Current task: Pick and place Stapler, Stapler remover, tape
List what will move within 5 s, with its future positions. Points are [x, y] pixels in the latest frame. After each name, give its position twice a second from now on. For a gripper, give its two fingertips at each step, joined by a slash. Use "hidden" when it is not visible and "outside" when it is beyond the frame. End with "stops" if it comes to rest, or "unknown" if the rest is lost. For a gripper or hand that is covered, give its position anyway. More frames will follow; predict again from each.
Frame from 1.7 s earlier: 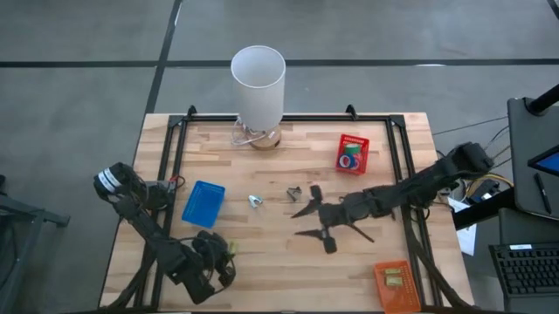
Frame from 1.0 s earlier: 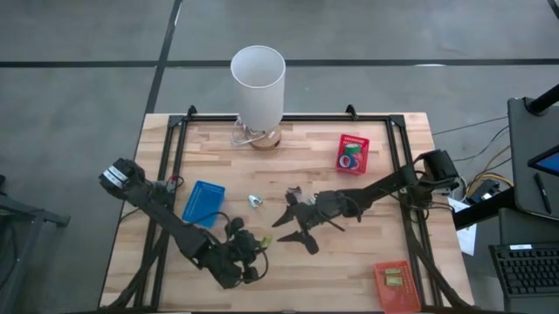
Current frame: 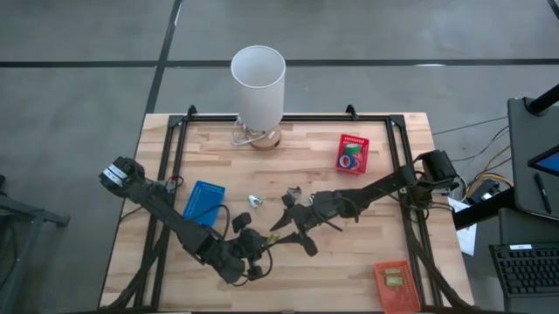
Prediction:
small green stapler: [272, 239] [272, 238] [291, 236] hidden hidden hidden hidden hidden hidden [382, 277] [382, 277]
robot's left gripper: [273, 238]/[274, 242] [273, 237]/[274, 242] [272, 235]/[275, 245] [273, 230]/[276, 240] [276, 219]/[279, 229] [276, 217]/[280, 226] [277, 214]/[280, 224] stops
robot's right gripper: [274, 242]/[270, 231] [273, 238]/[272, 236] [284, 237]/[283, 235] [342, 256]/[342, 254] [372, 275]/[373, 273] [395, 274]/[398, 272] [391, 273]/[397, 268] [383, 273]/[391, 264] [347, 235]/[347, 234] [329, 222]/[329, 222] [350, 194]/[350, 194]

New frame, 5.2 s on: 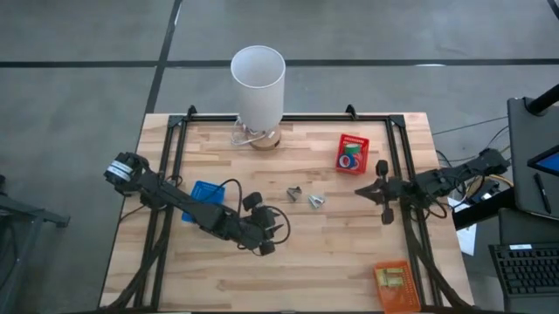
robot's left gripper: [280, 214]/[283, 223] [282, 211]/[284, 220] [271, 198]/[274, 206] [246, 194]/[245, 202] [255, 198]/[253, 206] [254, 202]/[252, 208] [255, 203]/[253, 208] [254, 202]/[254, 203] [248, 199]/[248, 199] [217, 193]/[217, 193] [206, 200]/[207, 201]
robot's right gripper: [355, 192]/[355, 192] [358, 195]/[358, 195] [359, 175]/[359, 175] stops

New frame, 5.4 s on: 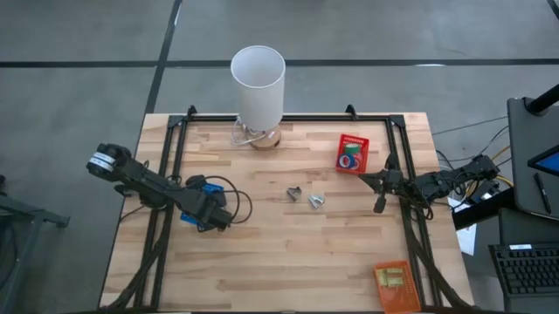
robot's left gripper: [205, 200]/[205, 201] [216, 191]/[218, 198] [278, 193]/[277, 199] [288, 188]/[286, 197] [296, 194]/[294, 202] [296, 193]/[294, 200] [295, 194]/[294, 199] [294, 194]/[293, 199] [297, 194]/[296, 199] [296, 196]/[296, 197] [294, 199]/[294, 200]

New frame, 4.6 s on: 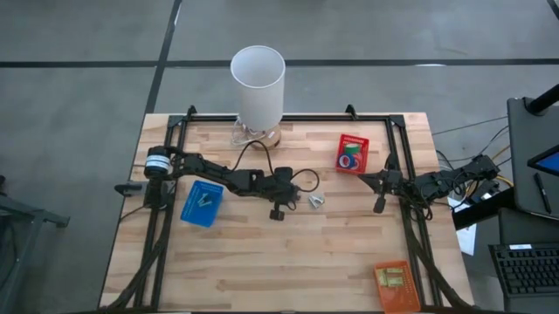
dark staple remover: [294, 194] [290, 197] hidden hidden hidden hidden hidden hidden [207, 199] stops
robot's left gripper: [297, 196]/[297, 197] [291, 201]/[291, 201] [271, 211]/[271, 211] [236, 204]/[236, 204] [207, 195]/[207, 196] [205, 196]/[207, 200] [250, 189]/[253, 197] [285, 197]/[285, 204] [304, 196]/[303, 204] [318, 199]/[316, 209] [316, 201]/[314, 211]

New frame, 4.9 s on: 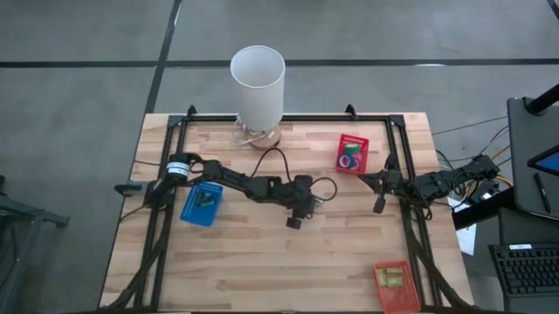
robot's left gripper: [316, 201]/[314, 211] [316, 203]/[314, 209] [316, 206]/[315, 208] [312, 212]/[312, 212] [312, 207]/[312, 207] [309, 205]/[308, 210] [312, 203]/[311, 214] [311, 195]/[312, 206] [313, 192]/[314, 203] [312, 193]/[313, 199] [312, 196]/[312, 196]

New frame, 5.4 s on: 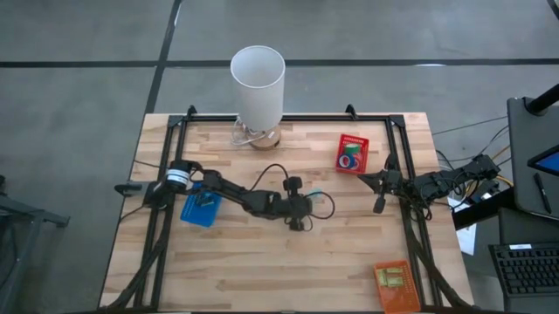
teal and silver staple remover: [314, 194] [317, 195] [317, 195] [317, 195] [316, 195] [307, 199] [277, 209] [244, 208] [211, 192] [208, 197] [206, 199]
robot's left gripper: [309, 199]/[309, 199] [312, 193]/[312, 200] [311, 182]/[312, 195] [314, 185]/[315, 197] [313, 191]/[313, 192] [302, 198]/[302, 199] [276, 212]/[276, 214] [240, 200]/[240, 202] [210, 195]/[211, 197] [200, 194]/[201, 196] [205, 189]/[209, 195]

